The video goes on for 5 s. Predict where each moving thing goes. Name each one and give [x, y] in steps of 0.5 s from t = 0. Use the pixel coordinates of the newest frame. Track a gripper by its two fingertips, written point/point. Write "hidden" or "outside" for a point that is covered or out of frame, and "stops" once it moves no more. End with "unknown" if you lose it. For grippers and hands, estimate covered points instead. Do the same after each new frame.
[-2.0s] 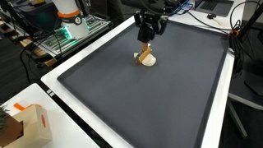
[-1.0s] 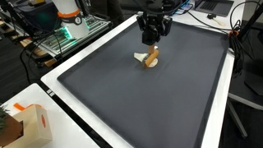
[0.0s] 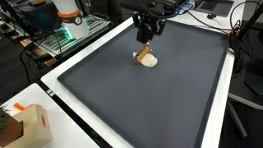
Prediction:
wooden dough roller: [142, 52] [140, 51] [138, 51] [136, 50] [135, 50] [135, 48] [138, 39] [142, 28] [145, 23] [146, 24] [148, 28]
black robot gripper: [141, 39]/[147, 41] [139, 39]/[146, 41] [138, 39]/[145, 41] [137, 39]/[143, 41] [136, 39]/[142, 41] [134, 36]/[141, 39] [135, 27]/[141, 27] [140, 13]/[145, 12] [144, 7]/[147, 5] [146, 8]/[149, 6] [149, 13]/[150, 10]

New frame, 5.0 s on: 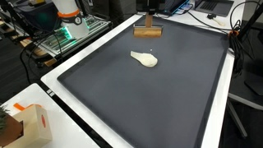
wooden dough roller: [148, 28] [150, 37] [146, 41] [141, 43] [137, 47] [136, 50] [135, 51] [135, 51] [136, 50] [140, 46] [144, 39]
black robot gripper: [149, 13]/[150, 10] [151, 21]/[153, 18] [148, 24]/[150, 20] [144, 26]/[147, 22] [141, 29]/[144, 26] [139, 32]/[143, 29] [139, 34]/[143, 31] [139, 34]/[143, 31] [140, 33]/[144, 30] [143, 28]/[146, 25] [146, 21]/[148, 18]

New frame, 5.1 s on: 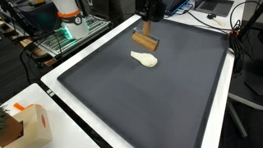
wooden dough roller: [145, 37] [147, 34] [150, 33] [153, 33] [154, 34] [155, 35] [154, 38] [153, 39] [153, 40] stops
black robot gripper: [146, 20]/[149, 16] [147, 18]/[150, 15] [150, 20]/[153, 16] [152, 22]/[155, 19] [153, 26]/[156, 22] [153, 29]/[156, 26] [153, 33]/[156, 29] [152, 35]/[155, 32] stops

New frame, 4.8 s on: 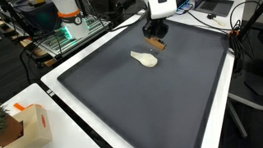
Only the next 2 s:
wooden dough roller: [155, 41] [154, 40] [151, 38] [149, 35] [147, 32]
black robot gripper: [154, 36]/[157, 33] [153, 34]/[156, 30] [151, 28]/[154, 25] [149, 22]/[152, 19] [147, 15]/[150, 12]

